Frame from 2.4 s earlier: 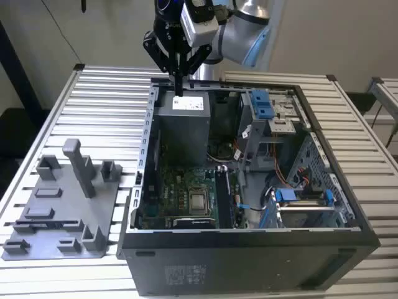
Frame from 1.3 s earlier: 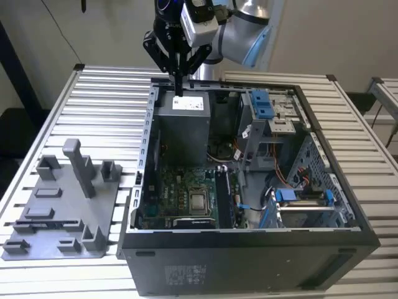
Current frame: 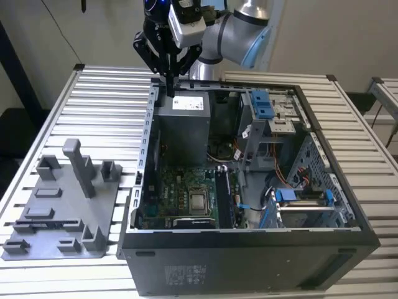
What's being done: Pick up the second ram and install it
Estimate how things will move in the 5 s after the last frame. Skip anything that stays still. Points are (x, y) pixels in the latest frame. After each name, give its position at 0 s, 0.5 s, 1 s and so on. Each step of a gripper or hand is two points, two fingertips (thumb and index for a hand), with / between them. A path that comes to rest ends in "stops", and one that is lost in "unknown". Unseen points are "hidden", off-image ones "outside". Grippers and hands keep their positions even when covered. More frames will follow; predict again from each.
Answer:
black robot gripper: (169, 97)/(173, 97) (165, 98)/(170, 98) (161, 101)/(165, 101) (156, 106)/(160, 106) (150, 105)/(154, 105) (144, 104)/(149, 104) (138, 103)/(142, 104) (131, 103)/(135, 104) (125, 103)/(129, 104) (120, 103)/(125, 104) (114, 103)/(119, 104)

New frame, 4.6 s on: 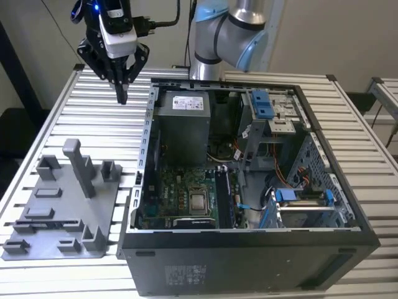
black robot gripper: (119, 103)/(124, 104) (112, 103)/(117, 104) (105, 103)/(110, 104) (97, 103)/(102, 104) (87, 103)/(92, 104) (78, 103)/(83, 104) (70, 103)/(75, 104) (65, 103)/(70, 104) (61, 103)/(66, 105) (58, 103)/(63, 105) (55, 104)/(60, 105)
human hand: outside outside outside outside outside outside outside (159, 187)/(187, 188) (175, 193)/(195, 194) (196, 200)/(207, 201) (200, 197)/(211, 192)

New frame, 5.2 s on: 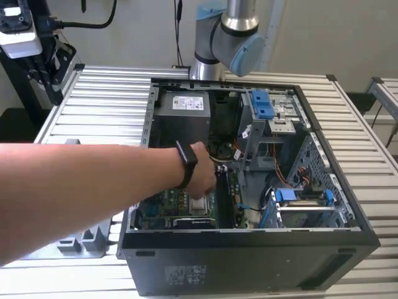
black robot gripper: (53, 104)/(58, 105) (49, 104)/(54, 105) (47, 104)/(52, 105) (44, 105)/(49, 106) (38, 107)/(43, 108) (35, 113)/(40, 114) (32, 119)/(37, 121) (29, 126)/(34, 127) (26, 133)/(30, 134) (23, 138)/(28, 139) (21, 141)/(26, 142)
human hand: (201, 196)/(213, 189) (106, 195)/(121, 188) outside outside outside outside outside outside outside outside outside

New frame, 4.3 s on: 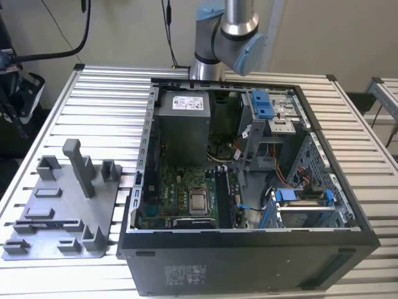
black robot gripper: (24, 137)/(29, 138) (22, 140)/(26, 141) (20, 143)/(24, 144) (18, 146)/(22, 147) (17, 148)/(21, 148) (16, 149)/(20, 150) (16, 150)/(20, 150) (15, 152)/(20, 152) stops

